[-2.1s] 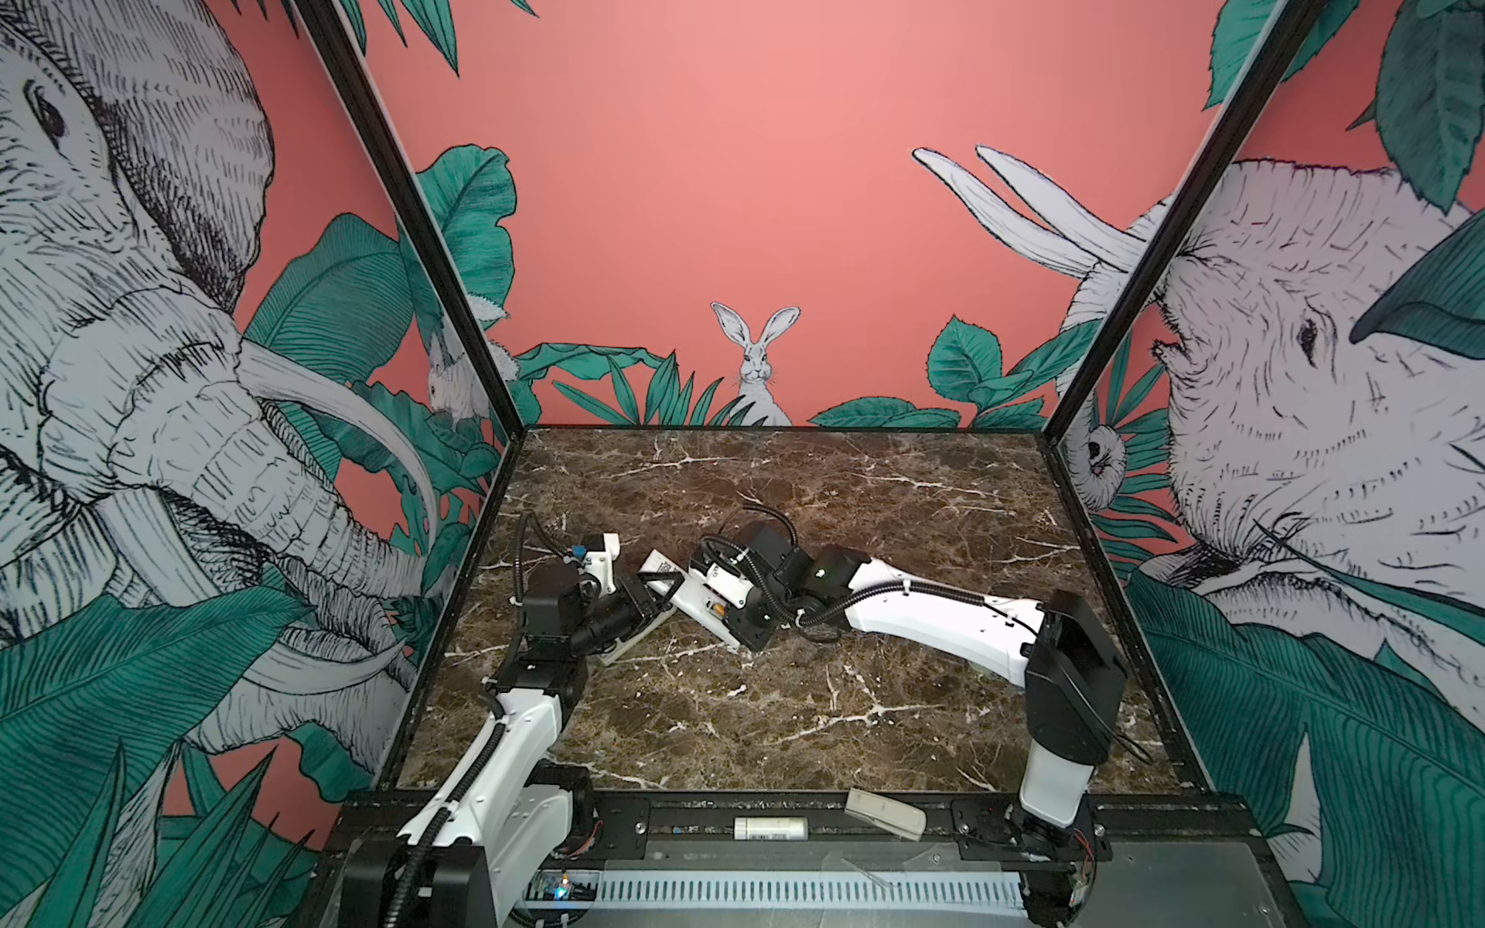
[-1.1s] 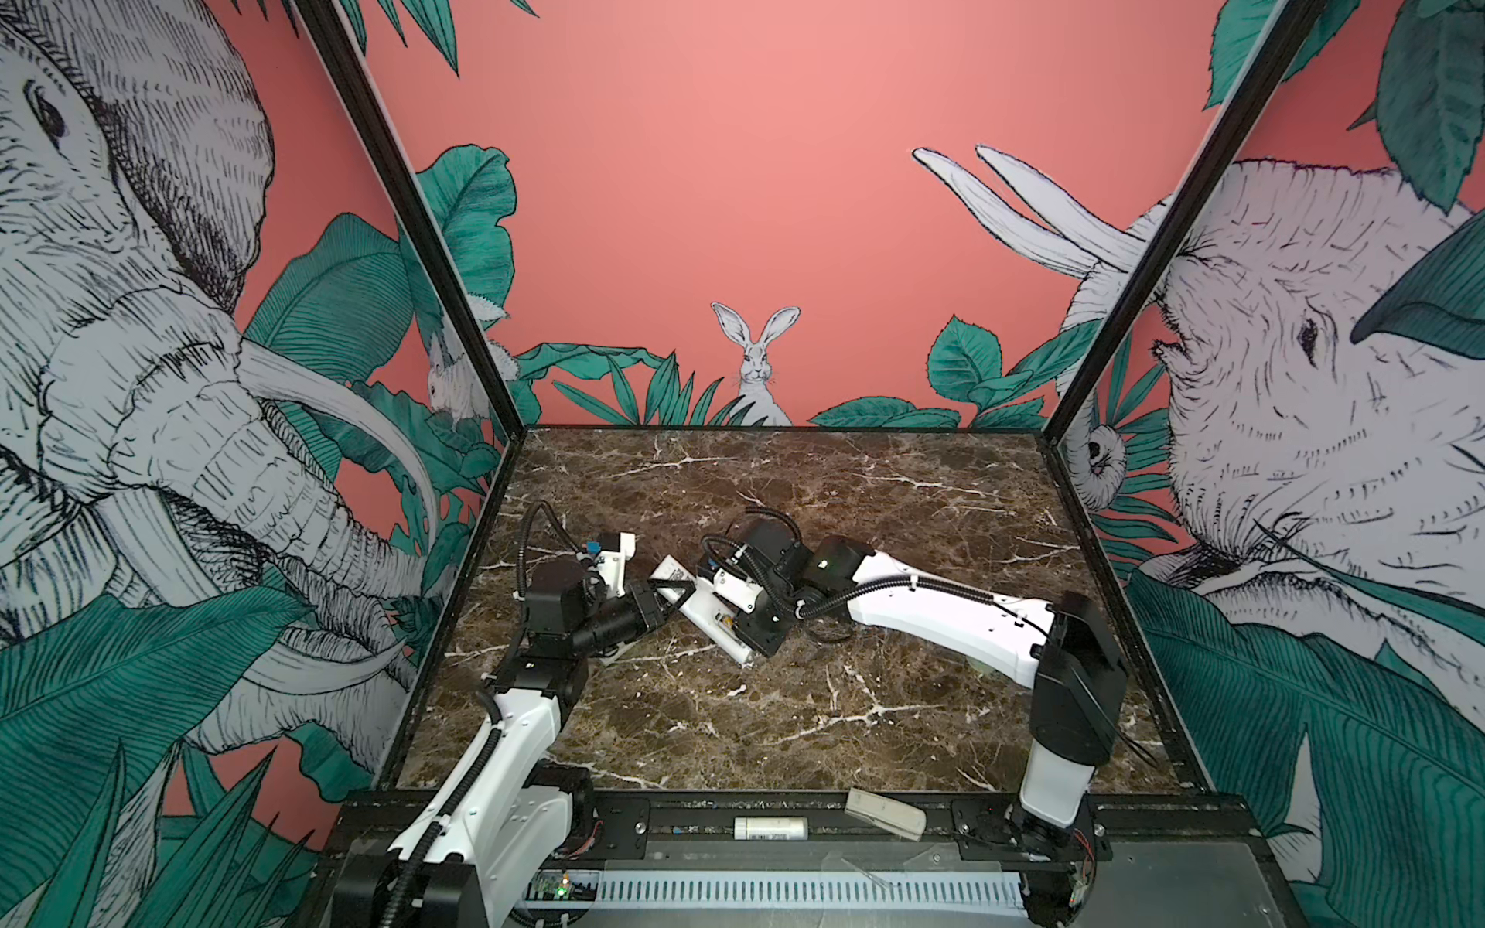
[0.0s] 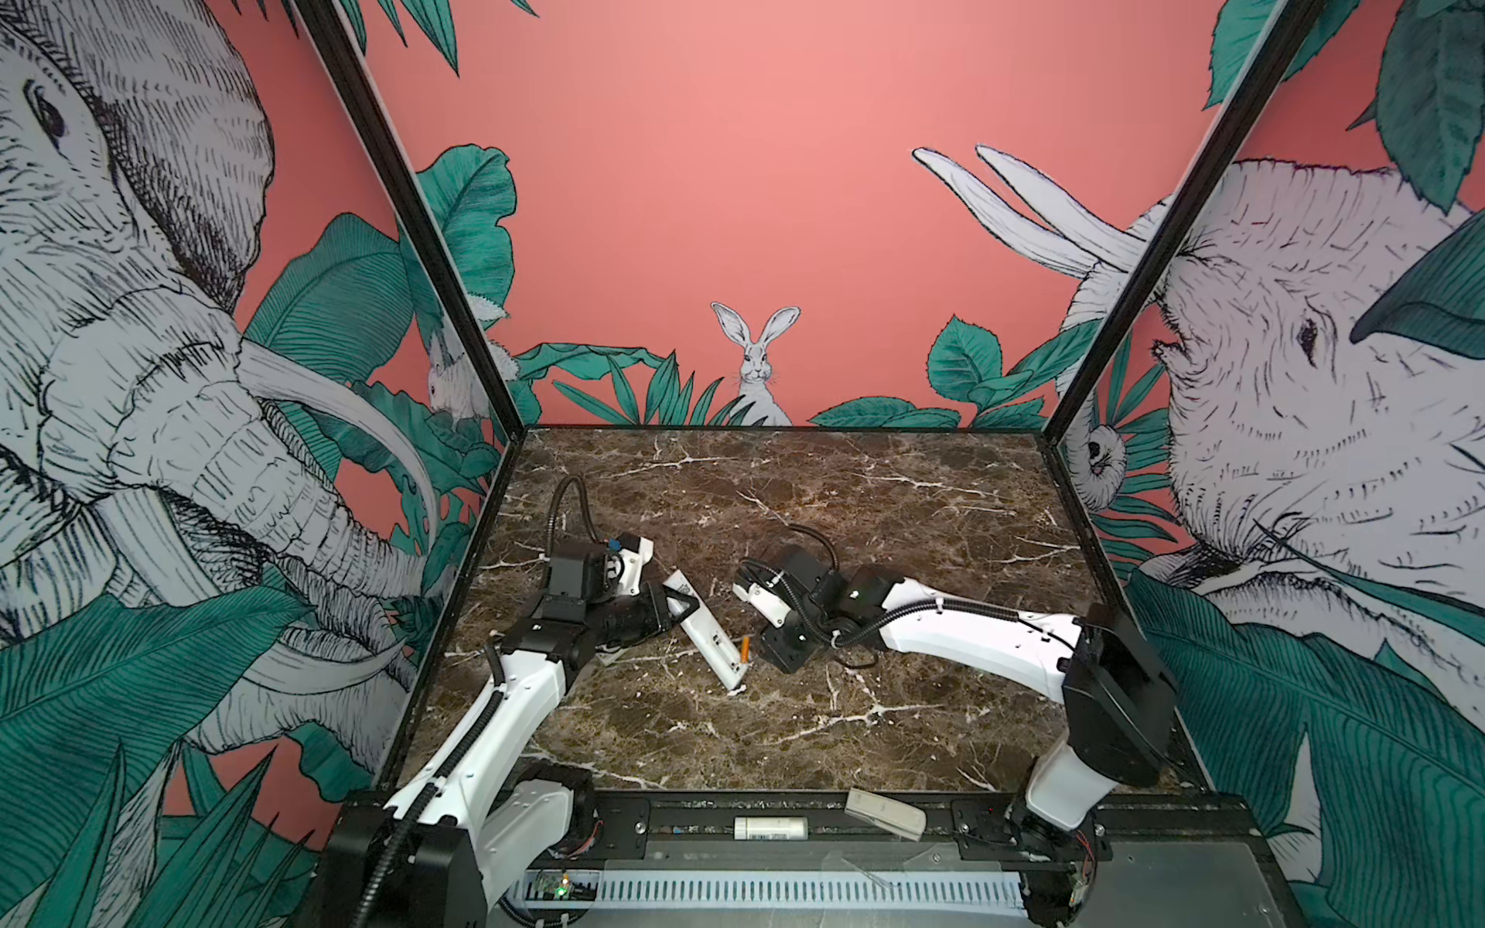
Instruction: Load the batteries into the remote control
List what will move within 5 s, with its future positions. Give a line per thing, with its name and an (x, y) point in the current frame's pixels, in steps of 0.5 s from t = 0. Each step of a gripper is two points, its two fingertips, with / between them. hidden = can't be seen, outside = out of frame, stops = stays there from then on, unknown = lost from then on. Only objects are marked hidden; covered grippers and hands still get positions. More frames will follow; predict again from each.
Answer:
orange battery: (745, 650) hidden hidden hidden hidden hidden hidden (789, 668) (781, 657) hidden hidden
right gripper: (749, 652)/(752, 640) (803, 675)/(803, 661) (821, 677)/(817, 664) (828, 675)/(824, 661) (824, 675)/(817, 661) (787, 703)/(782, 689) (803, 708)/(798, 694) (805, 673)/(794, 659) (782, 655)/(770, 642) (770, 657)/(760, 645) (796, 676)/(788, 663)

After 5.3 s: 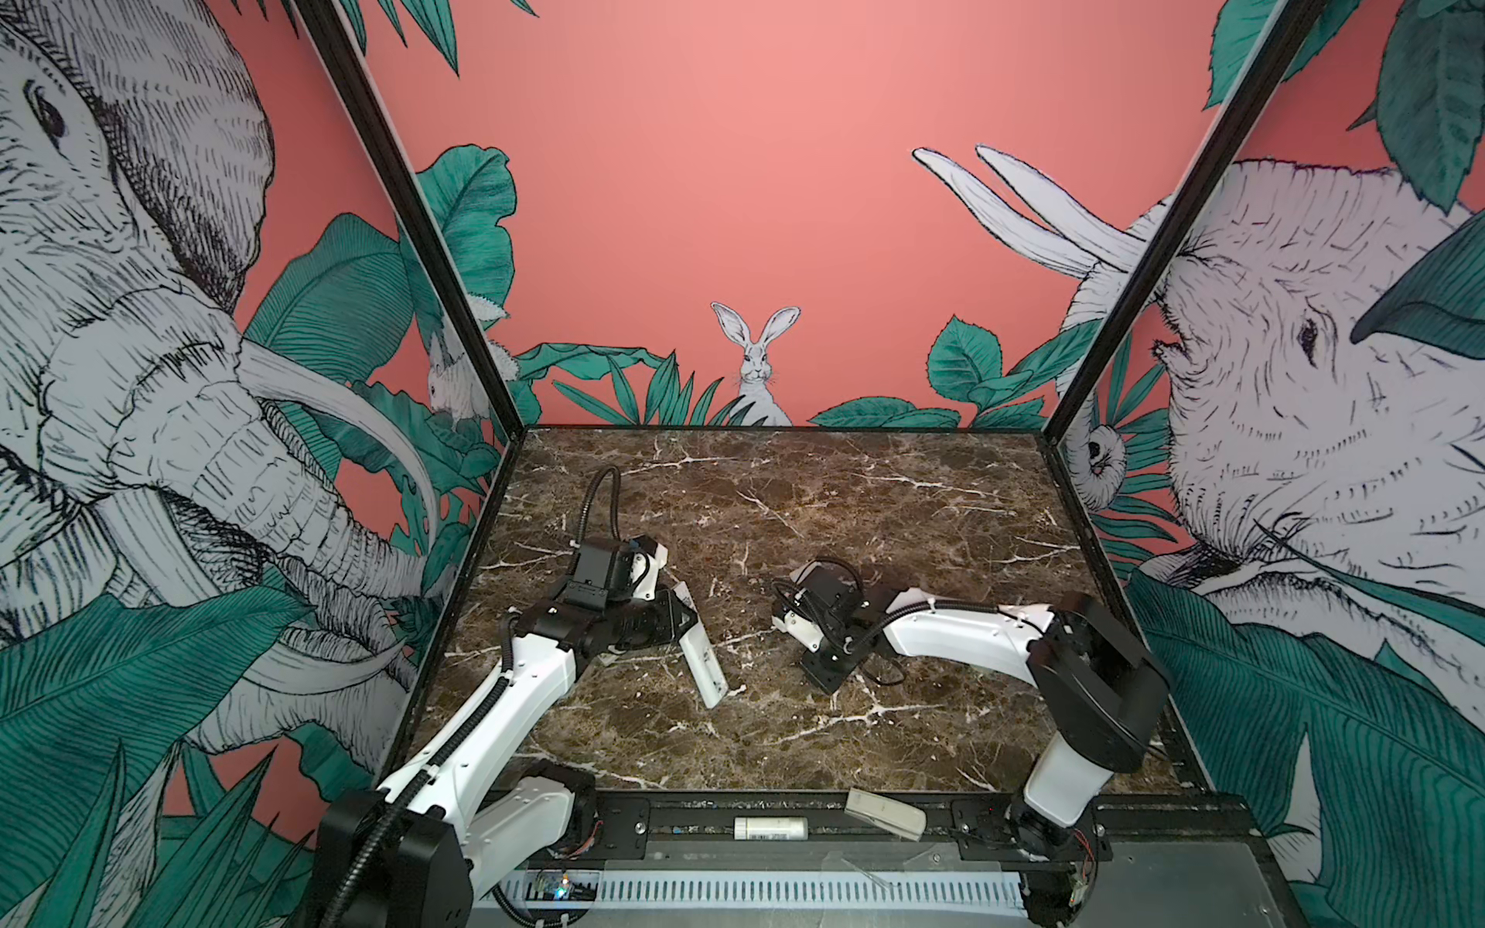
white remote control: (698, 643) (702, 641) (702, 640) (702, 640) (706, 642) (710, 641) (719, 646) (728, 652) (735, 652) stops
orange battery: hidden hidden hidden hidden hidden hidden (847, 677) (821, 680) (771, 684) (764, 673) (763, 664)
left gripper: (698, 615)/(682, 622) (700, 613)/(684, 620) (701, 612)/(684, 619) (701, 612)/(686, 619) (703, 614)/(688, 621) (708, 614)/(692, 622) (716, 619)/(701, 628) (725, 624)/(712, 633) (733, 624)/(719, 633) stops
right gripper: (821, 687)/(814, 673) (877, 701)/(870, 687) (890, 704)/(883, 691) (893, 709)/(886, 695) (895, 716)/(888, 702) (896, 720)/(889, 707) (875, 707)/(873, 694) (829, 694)/(831, 682) (778, 694)/(781, 682) (771, 685)/(773, 673) (768, 676)/(773, 664)

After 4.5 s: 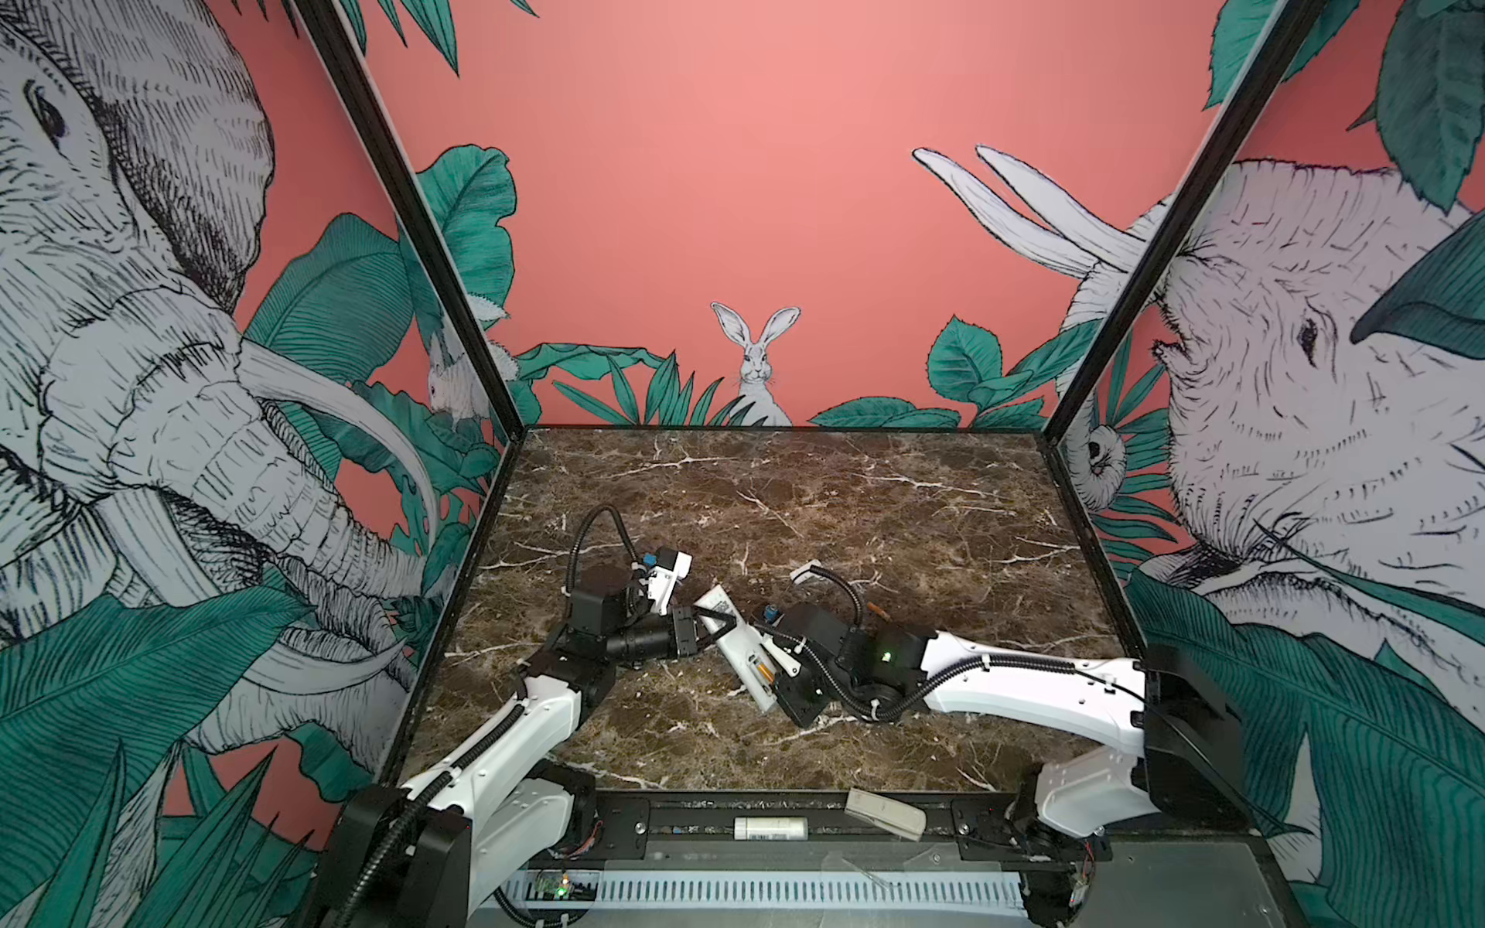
white remote control: (738, 647) (738, 640) (735, 633) (733, 629) (733, 629) (731, 626) stops
orange battery: (763, 673) (763, 664) (760, 655) (759, 650) (759, 650) (754, 647) (753, 643) stops
left gripper: (736, 619)/(722, 631) (733, 612)/(719, 624) (727, 604)/(715, 617) (724, 599)/(712, 612) (726, 601)/(712, 612) (724, 599)/(712, 612) stops
right gripper: (770, 684)/(773, 673) (768, 675)/(773, 664) (767, 674)/(773, 662) (766, 673)/(773, 661) (763, 666)/(770, 654) (759, 666)/(766, 654) (757, 659)/(764, 647) (755, 652)/(762, 640) (754, 646)/(760, 635) (751, 645)/(757, 633) (743, 641)/(750, 631)

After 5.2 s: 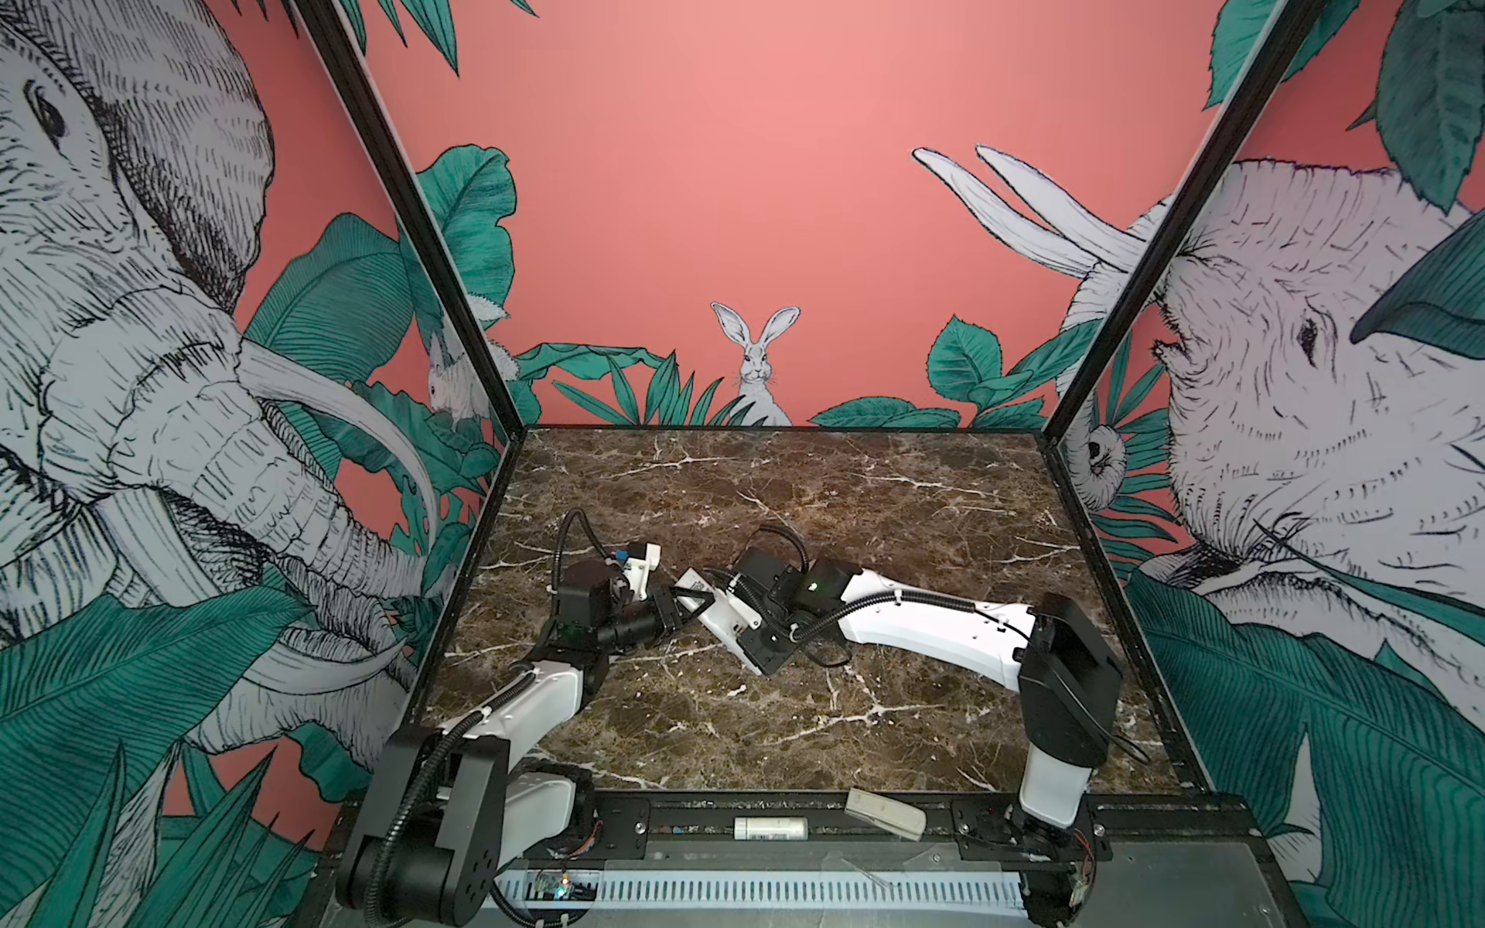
white remote control: (722, 622) (736, 629) (748, 643) (761, 657) (759, 657) (740, 645) (747, 644) (754, 643) (759, 636) (763, 629) (764, 623)
orange battery: (745, 640) (756, 652) (769, 669) (782, 687) (780, 687) (761, 673) (767, 673) (773, 673) (777, 666) (782, 659) (784, 651)
left gripper: (712, 596)/(703, 608) (724, 603)/(712, 615) (739, 616)/(727, 626) (754, 629)/(742, 638) (754, 629)/(742, 638) (738, 622)/(724, 631) (745, 618)/(732, 628) (752, 615)/(740, 624) (756, 609)/(745, 618) (761, 603)/(749, 612) (761, 597)/(749, 607)
right gripper: (738, 638)/(745, 629) (794, 654)/(798, 643) (785, 667)/(791, 658) (777, 680)/(784, 673) (777, 682)/(784, 675) (845, 673)/(851, 661) (860, 643)/(868, 633) (875, 612)/(884, 606) (872, 611)/(883, 608) (870, 610)/(882, 610) (856, 609)/(864, 605)

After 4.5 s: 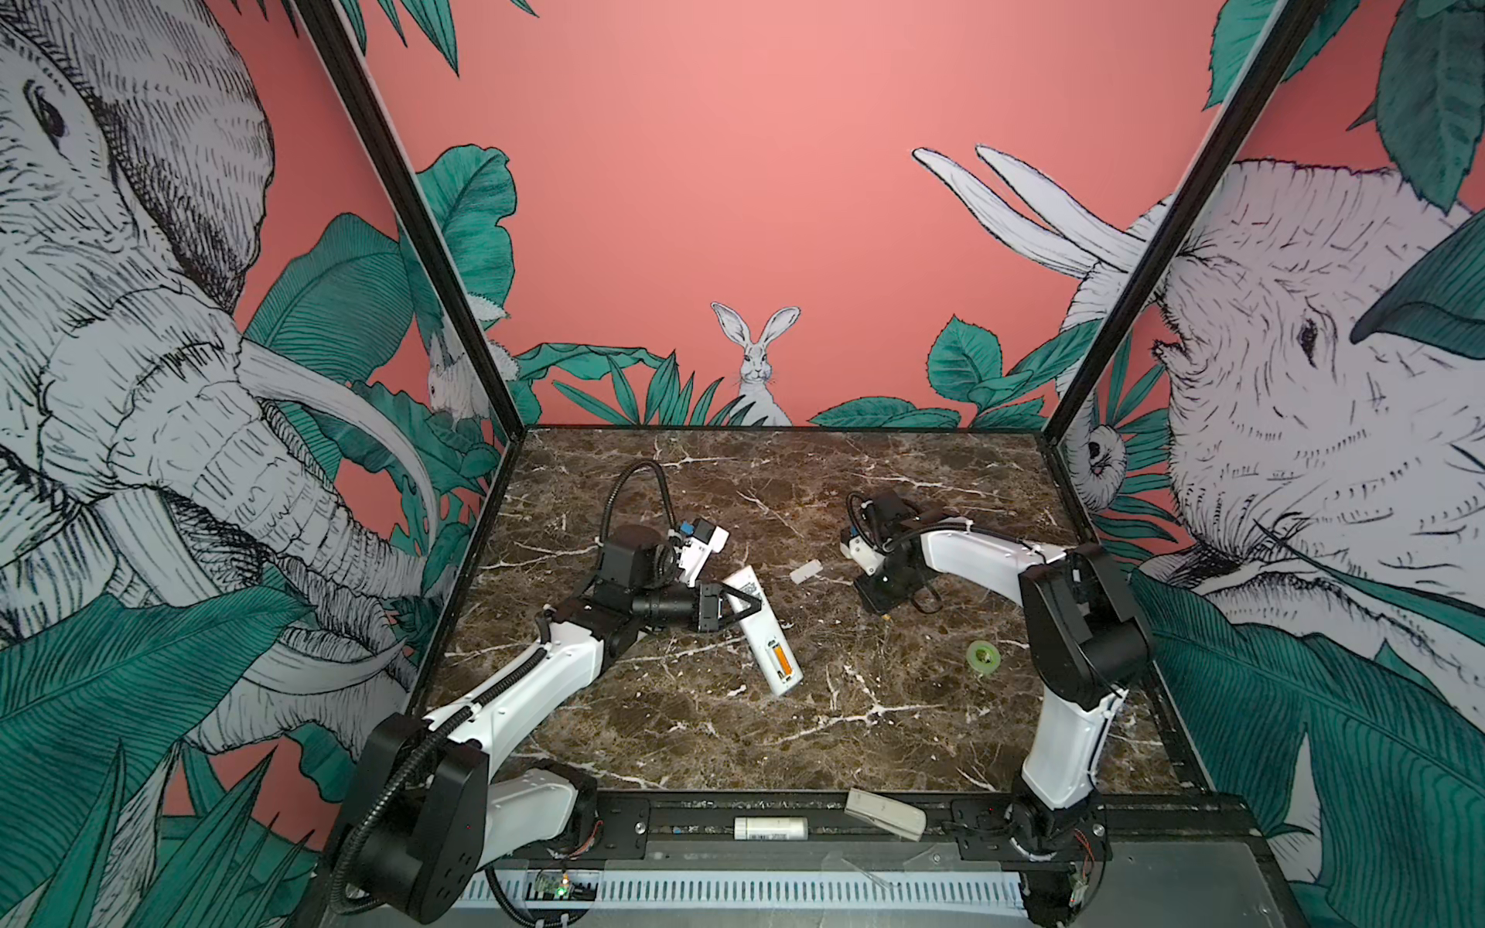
white remote control: (763, 629) (764, 623) (765, 617) (766, 611) (766, 607) (765, 602) (762, 598) (759, 600) stops
orange battery: (782, 659) (784, 651) (785, 644) (786, 637) (785, 632) (783, 628) (781, 625) (778, 628) stops
orange battery: (877, 612) (860, 611) (842, 609) (824, 607) (800, 602) (784, 613) (782, 620) (781, 626) stops
left gripper: (761, 603)/(749, 612) (761, 597)/(749, 607) (761, 590)/(749, 601) (760, 583)/(749, 595) (757, 577)/(746, 588) (754, 571)/(744, 583) (752, 567)/(743, 579) (751, 571)/(741, 581) stops
right gripper: (870, 610)/(882, 610) (856, 609)/(864, 605) (842, 608)/(845, 600) (825, 607)/(825, 596) (797, 602)/(797, 592) (773, 606)/(776, 597) (769, 614)/(774, 605) stops

